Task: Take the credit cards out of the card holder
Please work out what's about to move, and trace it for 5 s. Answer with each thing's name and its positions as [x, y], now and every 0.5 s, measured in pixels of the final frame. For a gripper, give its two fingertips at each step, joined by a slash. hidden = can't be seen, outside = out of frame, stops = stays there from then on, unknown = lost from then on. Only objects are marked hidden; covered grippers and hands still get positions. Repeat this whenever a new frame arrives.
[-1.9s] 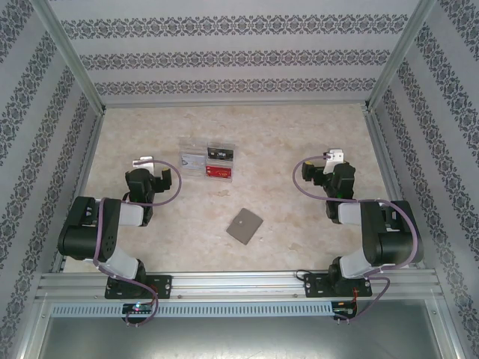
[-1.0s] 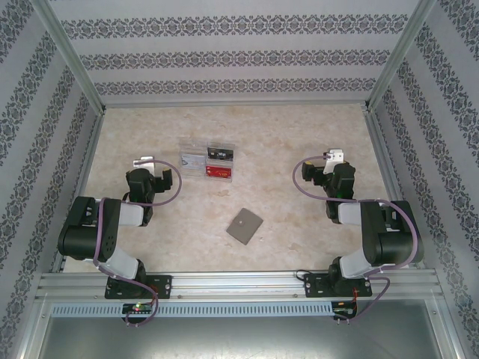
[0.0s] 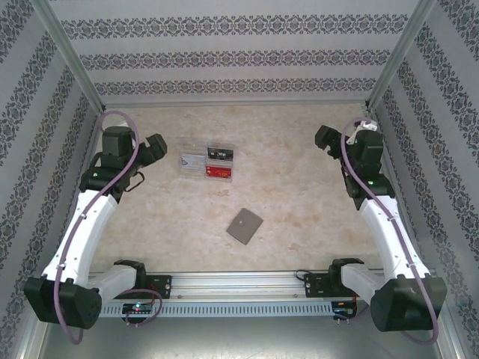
grey card holder wallet: [245, 226] [245, 226] [245, 226] [245, 226] [245, 226] [239, 216] [233, 212] [229, 213] [224, 213] [221, 211] [219, 207]
robot's left gripper: [134, 154]/[159, 142] [191, 184]/[215, 183] [227, 214]/[240, 218] [238, 221]/[247, 225] [240, 222]/[240, 222] [235, 207]/[235, 207] [228, 202]/[228, 202] [201, 203]/[201, 203] [197, 204]/[197, 204] [190, 208]/[190, 208] [196, 211]/[196, 211]
robot's right gripper: [324, 130]/[348, 141] [305, 152]/[328, 161] [299, 169]/[322, 176] [299, 173]/[322, 179] [292, 176]/[315, 182] [263, 192]/[286, 194] [244, 199]/[265, 204] [244, 208]/[253, 211] [235, 214]/[240, 215] [236, 209]/[237, 209] [228, 190]/[228, 190]

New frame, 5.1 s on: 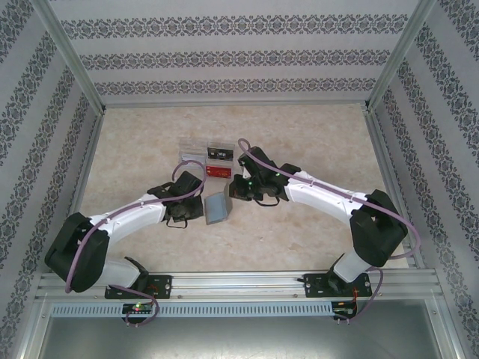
robot's left gripper: [196, 211]/[196, 211] [196, 202]/[212, 199] [207, 205]/[218, 202] [207, 211]/[218, 209] [215, 209]/[225, 207] [234, 205]/[242, 204] [215, 201]/[221, 200] [207, 209]/[212, 208] [207, 211]/[213, 210] [211, 210]/[217, 209] [211, 210]/[216, 209]
robot's right gripper: [231, 194]/[232, 194] [245, 202]/[245, 202] [245, 204]/[246, 204] [245, 204]/[246, 204] [245, 204]/[246, 204] [246, 204]/[246, 204] [245, 202]/[250, 203] [232, 196]/[235, 196] [239, 207]/[240, 207] [238, 207]/[241, 207] [227, 203]/[232, 204]

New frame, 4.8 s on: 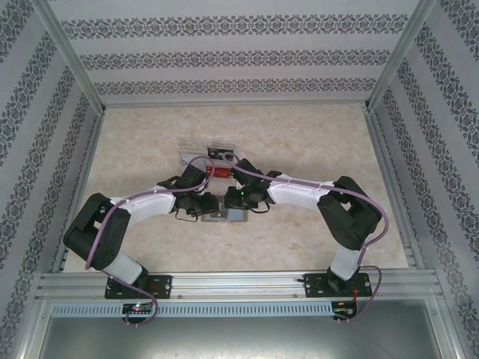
black credit card: [217, 207] [217, 207] [219, 207] [226, 207] [227, 207] [227, 206] [239, 205] [242, 181] [225, 159] hidden hidden
robot's left gripper: [211, 210]/[216, 209] [211, 210]/[216, 209] [211, 211]/[213, 210] [211, 210]/[211, 210] [211, 210]/[211, 210] [211, 210]/[211, 210] [210, 210]/[210, 210] [197, 205]/[214, 202] [166, 184]/[194, 180] [152, 185]/[181, 180] [153, 186]/[182, 182]
robot's right gripper: [228, 204]/[233, 205] [226, 207]/[230, 208] [228, 207]/[228, 207] [235, 208]/[235, 208] [231, 205]/[236, 207] [231, 205]/[231, 206] [246, 203]/[247, 203] [249, 183]/[249, 183] [225, 151]/[226, 150] [215, 153]/[215, 152] [220, 149]/[220, 149]

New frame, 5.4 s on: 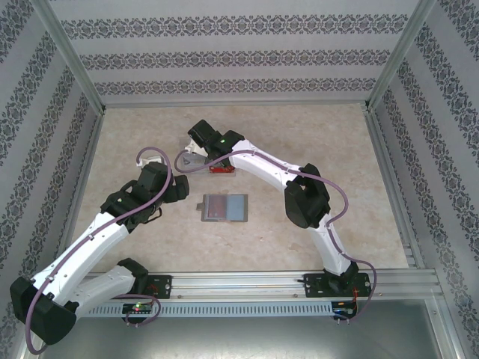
robot's left gripper: [152, 186]/[181, 182] [152, 187]/[181, 182] [143, 189]/[172, 183] [135, 190]/[165, 182] [135, 190]/[164, 182] [134, 190]/[164, 182] [134, 191]/[164, 182] [135, 191]/[165, 182] [139, 192]/[168, 184] [160, 195]/[186, 189] [187, 203]/[205, 198]
robot's right gripper: [220, 150]/[220, 150] [221, 152]/[221, 152] [221, 150]/[221, 150] [222, 152]/[222, 151] [223, 152]/[223, 151] [224, 151]/[224, 150] [223, 151]/[224, 140] [225, 142]/[227, 132] [229, 140]/[234, 131] [241, 155]/[247, 152] [242, 201]/[245, 200]

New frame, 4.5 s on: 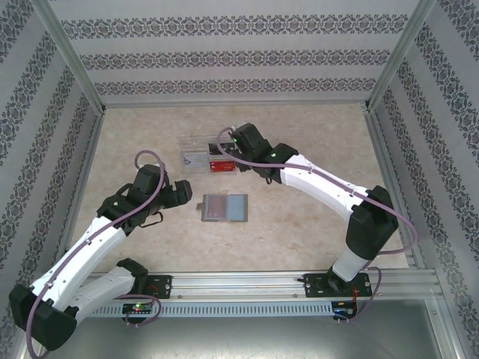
robot's left gripper: [160, 194]/[186, 189] [186, 203]/[204, 198] [198, 207]/[215, 203] [207, 209]/[221, 206] [207, 212]/[222, 208] [211, 212]/[225, 208] [216, 211]/[231, 207] [229, 207]/[238, 204] [211, 199]/[211, 199] [207, 209]/[207, 209] [207, 212]/[207, 212]
robot's right gripper: [240, 154]/[247, 150] [242, 200]/[245, 199] [245, 209]/[248, 208] [247, 209]/[248, 209] [247, 210]/[247, 210] [247, 210]/[247, 210] [247, 210]/[247, 210] [248, 209]/[248, 209] [245, 203]/[246, 203] [225, 199]/[226, 199] [223, 206]/[224, 206]

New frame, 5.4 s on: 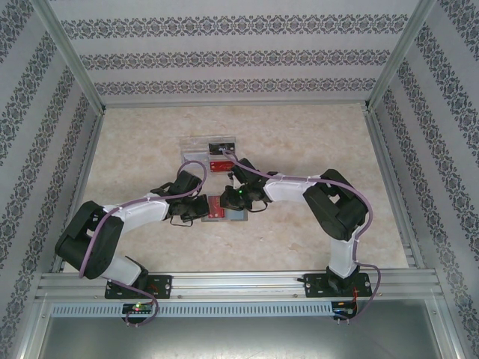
red credit card: [216, 206] [216, 206] [216, 206] [216, 206] [217, 206] [220, 206] [221, 206] [223, 205] [239, 196] [239, 175] [225, 162]
robot's left gripper: [207, 212]/[207, 212] [207, 212]/[207, 212] [207, 212]/[207, 212] [207, 212]/[207, 212] [208, 213]/[208, 213] [207, 212]/[207, 212] [207, 212]/[207, 212] [207, 212]/[207, 212] [206, 212]/[206, 212] [197, 203]/[210, 199] [171, 194]/[196, 187]
robot's right gripper: [222, 205]/[225, 206] [224, 205]/[227, 206] [222, 206]/[225, 207] [222, 206]/[225, 207] [223, 207]/[223, 207] [230, 204]/[231, 204] [226, 204]/[229, 205] [228, 203]/[228, 203] [246, 195]/[247, 195] [245, 171]/[245, 171] [229, 163]/[229, 162]

